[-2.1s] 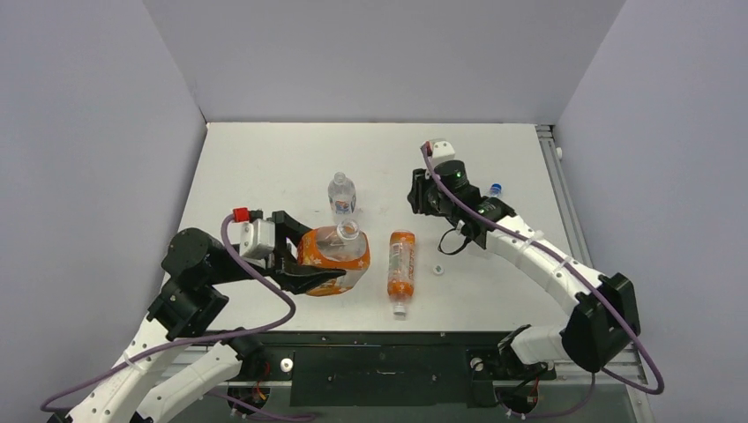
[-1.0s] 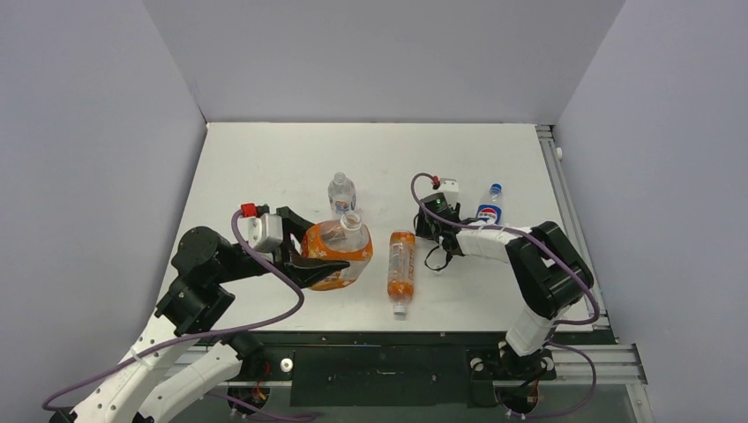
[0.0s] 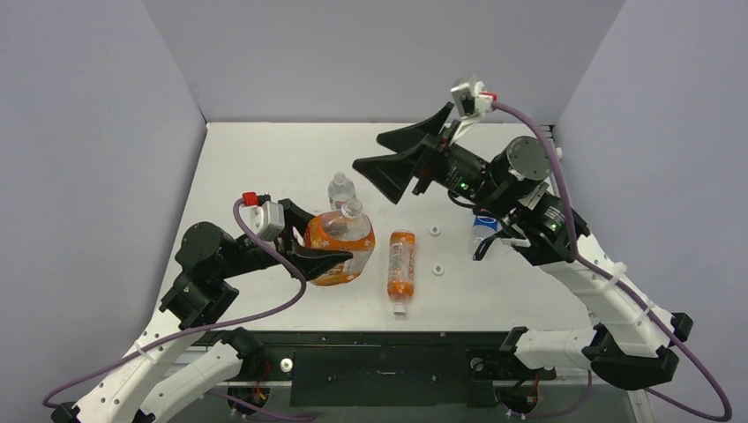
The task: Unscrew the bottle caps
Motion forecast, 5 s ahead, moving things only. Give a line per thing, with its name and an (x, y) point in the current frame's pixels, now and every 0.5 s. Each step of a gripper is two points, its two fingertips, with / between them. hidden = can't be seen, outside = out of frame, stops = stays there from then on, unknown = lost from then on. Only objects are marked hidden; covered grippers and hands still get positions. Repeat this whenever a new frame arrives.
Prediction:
large orange-labelled bottle: (340, 244) (340, 243) (339, 242) (365, 231) (392, 201) (391, 187) stops
robot's left gripper: (349, 230)/(353, 248) (348, 227)/(352, 245) (346, 225)/(350, 242) (328, 212)/(346, 250) (297, 214)/(324, 248) (300, 215)/(326, 248) (303, 212)/(329, 245) (303, 212)/(329, 245) (303, 210)/(328, 244) (313, 204)/(337, 240) (315, 208)/(337, 244)
robot's right gripper: (356, 160)/(375, 140) (330, 197)/(343, 171) (321, 208)/(325, 200) (337, 196)/(343, 189) (382, 157)/(391, 153) (384, 155)/(392, 154) (381, 156)/(389, 155) (373, 166)/(397, 162) (397, 139)/(426, 139) (493, 151)/(518, 165) (488, 183)/(511, 195)

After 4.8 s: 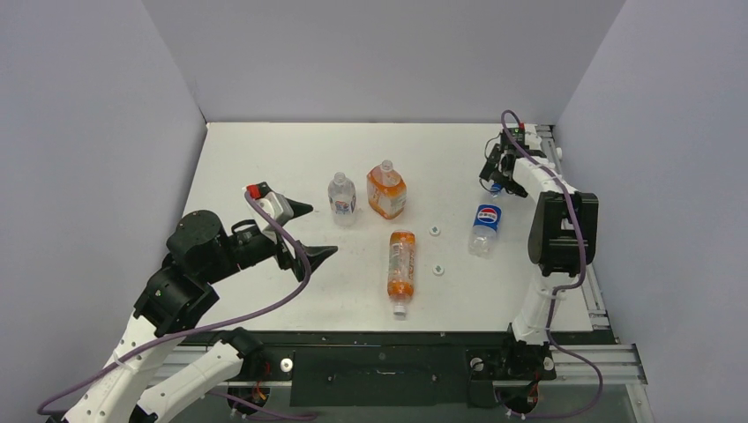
Pepsi bottle with blue cap: (487, 221) (487, 221) (482, 219) (464, 198) (427, 211) (380, 234) (348, 240) (333, 229) (327, 214) stops
robot's left gripper: (315, 208)/(338, 243) (314, 207)/(337, 242) (311, 205)/(334, 242) (317, 201)/(340, 233) (345, 199)/(360, 229) (360, 206)/(370, 237) (357, 212)/(367, 245) (354, 218)/(358, 231) (339, 197)/(346, 209) stops
robot's right gripper: (489, 181)/(513, 193) (486, 185)/(502, 194) (489, 187)/(494, 190) (485, 154)/(492, 157) (446, 131)/(453, 133) (361, 170)/(371, 168) (343, 174)/(353, 172) (324, 180)/(352, 174) (326, 129)/(361, 120) (306, 163)/(327, 154) (312, 165)/(321, 162)

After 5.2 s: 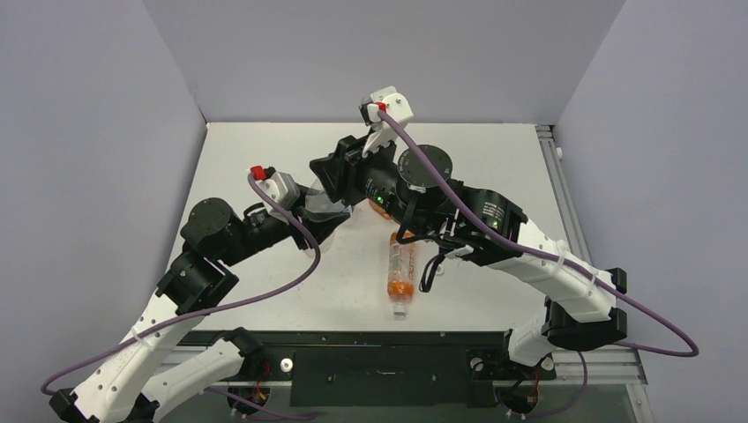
Pepsi bottle with blue cap: (324, 211) (333, 234) (331, 244) (323, 218) (317, 196) (317, 196) (319, 206) (323, 228) (325, 243) (321, 212) (316, 203)
robot's left gripper: (340, 197)/(348, 209) (358, 220)/(359, 234) (359, 239)/(357, 254) (344, 193)/(351, 206) (332, 180)/(341, 191) (332, 179)/(341, 191) (333, 180)/(342, 191) (349, 203)/(354, 216) (355, 242)/(353, 257) (342, 193)/(349, 206) (335, 184)/(344, 196)
robot's right gripper: (313, 164)/(323, 160) (318, 185)/(322, 176) (328, 208)/(330, 183) (342, 125)/(375, 107) (312, 151)/(332, 143) (312, 147)/(332, 139) (310, 147)/(320, 143) (314, 171)/(320, 163) (314, 216)/(313, 205) (323, 155)/(358, 129) (304, 158)/(316, 151)

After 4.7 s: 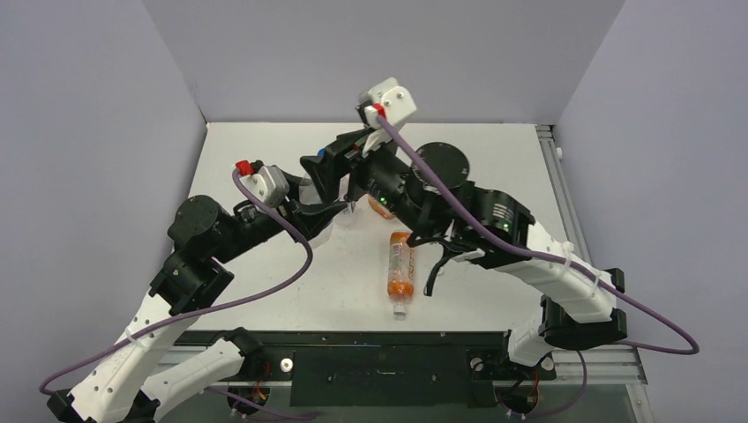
Pepsi bottle with blue cap: (316, 203) (316, 203) (319, 210) (326, 241) (321, 246) (320, 216) (319, 202) (320, 202) (322, 228) (322, 249) (320, 214)
robot's left gripper: (337, 186)/(345, 198) (336, 185)/(344, 197) (338, 187)/(346, 199) (352, 239)/(351, 255) (350, 239)/(349, 255) (342, 191)/(349, 204) (337, 186)/(345, 198) (337, 186)/(345, 198) (351, 215)/(354, 229) (350, 245)/(349, 260) (342, 192)/(349, 205)
robot's right gripper: (304, 158)/(331, 142) (304, 157)/(319, 149) (307, 155)/(317, 149) (304, 215)/(305, 203) (320, 212)/(327, 171) (301, 156)/(328, 138) (312, 151)/(322, 146) (315, 152)/(325, 148) (309, 186)/(313, 177) (314, 232)/(311, 200) (320, 144)/(351, 120)

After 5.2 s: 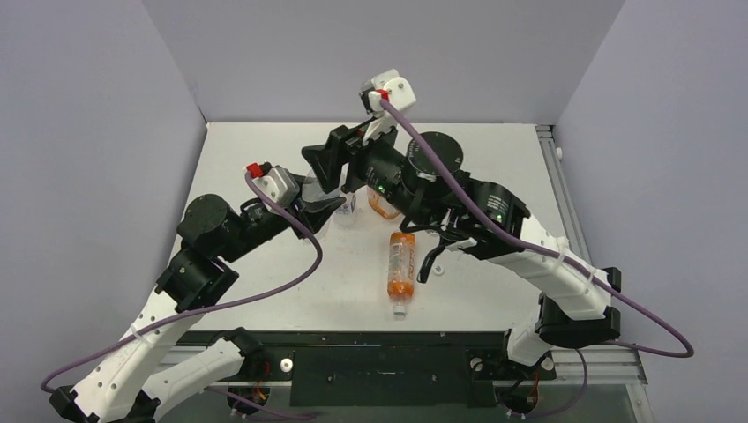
Pepsi bottle with blue cap: (319, 197) (318, 200) (326, 227) (323, 251) (324, 214) (319, 199) (318, 197) (320, 199) (330, 220) (328, 239) (321, 201)
robot's left gripper: (335, 182)/(344, 193) (332, 180)/(341, 191) (350, 215)/(353, 229) (352, 247)/(350, 263) (345, 196)/(351, 208) (334, 183)/(342, 193) (332, 182)/(341, 191) (331, 181)/(340, 190) (354, 213)/(357, 225) (355, 232)/(355, 246) (335, 186)/(343, 197)
robot's right gripper: (305, 150)/(326, 139) (311, 147)/(321, 143) (308, 185)/(311, 176) (311, 224)/(308, 212) (319, 158)/(353, 132) (305, 141)/(333, 131) (302, 137)/(325, 130) (304, 143)/(313, 140) (315, 184)/(319, 175) (317, 197)/(332, 161) (304, 146)/(345, 129)

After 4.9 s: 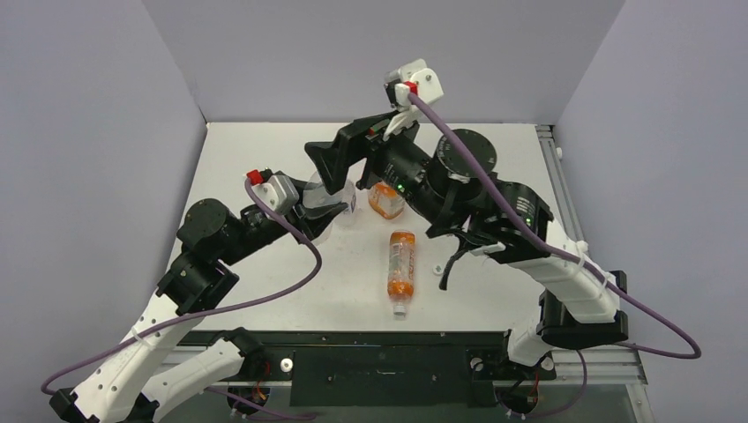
Pepsi bottle with blue cap: (321, 202) (316, 196) (321, 210) (322, 237) (325, 216) (308, 193) (306, 191) (324, 228) (325, 232) (316, 210) (323, 204)
robot's left gripper: (338, 188)/(345, 199) (329, 181)/(338, 191) (337, 195)/(344, 206) (353, 250)/(351, 264) (344, 203)/(349, 216) (326, 175)/(335, 185) (322, 175)/(331, 185) (348, 217)/(352, 230) (350, 223)/(352, 237) (340, 194)/(347, 205) (338, 188)/(346, 200)
robot's right gripper: (307, 145)/(348, 126) (304, 145)/(316, 141) (302, 164)/(309, 158) (307, 227)/(306, 212) (327, 171)/(354, 139) (301, 157)/(329, 145) (302, 155)/(313, 150) (308, 197)/(311, 187) (321, 200)/(337, 163) (303, 167)/(341, 141) (314, 158)/(323, 153)

